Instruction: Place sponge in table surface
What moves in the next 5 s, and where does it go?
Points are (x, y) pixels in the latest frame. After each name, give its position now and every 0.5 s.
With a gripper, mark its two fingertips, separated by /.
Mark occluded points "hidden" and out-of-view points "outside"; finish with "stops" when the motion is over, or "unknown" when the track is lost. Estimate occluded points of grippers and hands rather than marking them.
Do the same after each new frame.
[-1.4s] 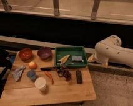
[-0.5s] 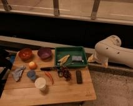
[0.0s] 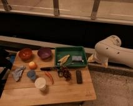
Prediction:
robot's right gripper: (91, 61)/(107, 66) (91, 61)/(107, 66) (88, 59)/(104, 64) (74, 54)/(90, 56) (69, 52)/(84, 53) (70, 51)/(85, 52) (71, 49)/(84, 52) (71, 52)/(83, 55) (71, 52)/(83, 56) (70, 52)/(81, 55) (70, 53)/(82, 56)

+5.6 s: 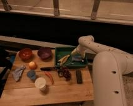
blue-gray sponge: (77, 58) (79, 58) (75, 57) (73, 57) (70, 55) (69, 53) (67, 52) (64, 58) (63, 63) (63, 65) (63, 65)
robot's right gripper: (74, 54)/(84, 57) (76, 54)/(86, 59) (75, 56)/(81, 59) (77, 58)/(78, 58) (76, 56)/(76, 56) (75, 53)/(75, 53) (74, 51)/(75, 51) (71, 56)/(72, 56) (70, 60)/(71, 59) (71, 61)/(71, 61) (71, 61)/(71, 61)

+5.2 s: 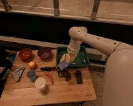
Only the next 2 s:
blue-gray sponge: (63, 65) (62, 71) (60, 77) (56, 83) (51, 89)
robot's right gripper: (71, 61)/(71, 61) (70, 66)/(71, 66) (68, 72)/(68, 72) (63, 78)/(64, 77) (57, 83)/(58, 82)

